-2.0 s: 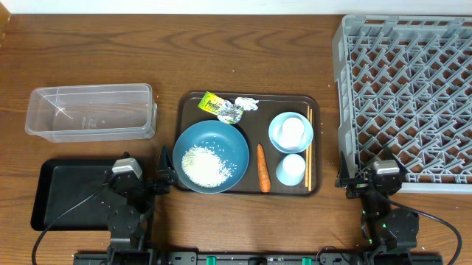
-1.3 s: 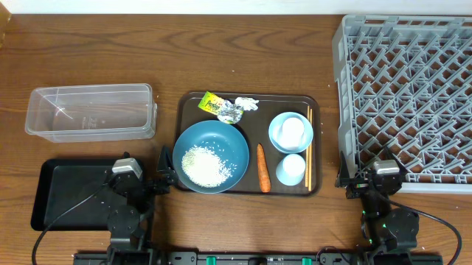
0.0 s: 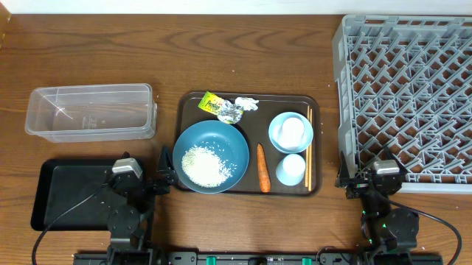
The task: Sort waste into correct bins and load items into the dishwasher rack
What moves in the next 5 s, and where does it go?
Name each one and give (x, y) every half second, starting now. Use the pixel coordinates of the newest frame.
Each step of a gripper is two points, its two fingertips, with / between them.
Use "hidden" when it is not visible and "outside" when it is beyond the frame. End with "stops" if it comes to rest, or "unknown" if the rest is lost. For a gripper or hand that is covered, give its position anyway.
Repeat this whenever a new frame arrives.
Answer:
robot's left gripper: (129, 153)/(164, 147) (129, 153)/(164, 147) (129, 153)/(164, 147) (141, 152)/(172, 148) (161, 154)/(179, 149) (171, 155)/(192, 156) (158, 151)/(191, 146) (176, 158)/(207, 152) (194, 162)/(230, 160) (209, 163)/(245, 166) (219, 166)/(252, 175)

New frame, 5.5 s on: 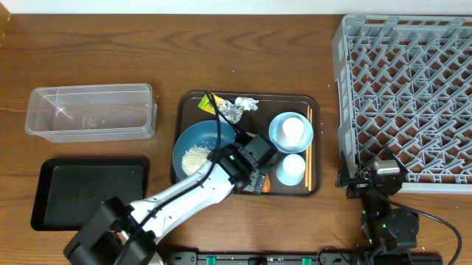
dark blue plate: (211, 157) (211, 157) (210, 156) (206, 156) (202, 155) (198, 154) (194, 152) (158, 151) (129, 152) (108, 157) (97, 165)
pile of white rice: (205, 166) (205, 166) (204, 166) (201, 165) (198, 165) (194, 164) (190, 163) (156, 165) (129, 169) (112, 177) (106, 185)
robot's left gripper: (224, 165)/(256, 176) (217, 164)/(248, 175) (224, 164)/(247, 172) (231, 166)/(243, 170) (236, 168)/(239, 169) (236, 167)/(236, 167) (231, 163)/(232, 163) (201, 152)/(202, 152) (169, 146)/(170, 146) (146, 142)/(147, 142) (127, 139)/(127, 139)

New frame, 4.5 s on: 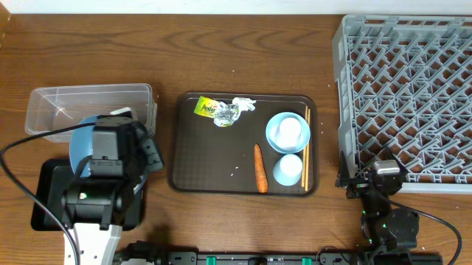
dark blue plate: (108, 157) (97, 165) (94, 167) (93, 168) (92, 169) (88, 169) (82, 172) (87, 165) (88, 172) (84, 175) (94, 176)
pile of white rice: (112, 177) (106, 185) (103, 187) (101, 190) (100, 193) (98, 197) (99, 203) stops
robot's left gripper: (146, 142)/(147, 142) (127, 139)/(127, 139) (116, 140)/(117, 139) (101, 140)/(101, 140) (96, 141)/(96, 141) (82, 145)/(82, 144) (69, 151)/(69, 150) (71, 147)/(71, 146) (70, 155)/(70, 155) (72, 158)/(71, 157) (86, 158)/(87, 157)

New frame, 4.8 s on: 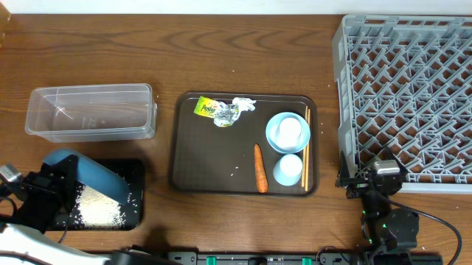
dark blue plate: (86, 177) (105, 174) (142, 169) (175, 159) (195, 149) (202, 144) (209, 141) (205, 149) (201, 154) stops
yellow and silver foil wrapper: (218, 111) (218, 111) (218, 111) (218, 111) hidden (218, 111) (218, 112) (216, 114) (215, 116) (214, 118) (212, 120)
robot's left gripper: (74, 158)/(74, 158) (115, 151)/(116, 150) (172, 159)/(173, 159) (212, 153)/(213, 153) (233, 144)/(234, 144) (242, 145)/(242, 146) (246, 144)/(247, 144) (241, 152)/(242, 153) (238, 156)/(239, 156) (237, 155)/(242, 156) (230, 153)/(243, 154)

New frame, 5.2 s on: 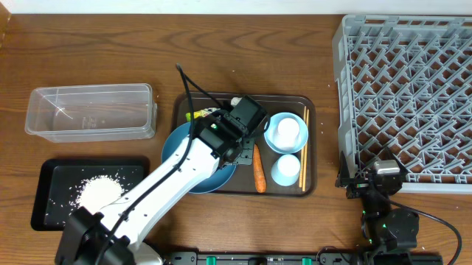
robot's left gripper: (228, 148)/(246, 150) (222, 147)/(247, 151) (201, 130)/(233, 129) (210, 112)/(246, 112) (206, 96)/(242, 102) (202, 100)/(234, 110) (204, 106)/(235, 116) (212, 111)/(227, 116) (220, 112)/(221, 112) (216, 81)/(219, 82) (200, 104)/(226, 115)

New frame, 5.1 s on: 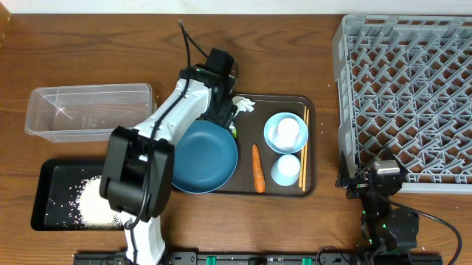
yellow and silver foil wrapper: (212, 121) (214, 121) (214, 121) (216, 103) (150, 66) (103, 91) (107, 114) (103, 117) stops
crumpled white tissue: (241, 105) (241, 105) (241, 105) (237, 109) (237, 109) (237, 109) (237, 109) (237, 109) (237, 109) (237, 109) (233, 97)
robot's left gripper: (201, 107)/(226, 119) (209, 112)/(225, 121) (217, 116)/(217, 116) (211, 89)/(212, 89) (130, 60)/(131, 60) (66, 89)/(84, 72) (105, 79)/(124, 63) (211, 84)/(237, 88) (218, 96)/(241, 103) (227, 102)/(244, 106) (233, 100)/(234, 100)

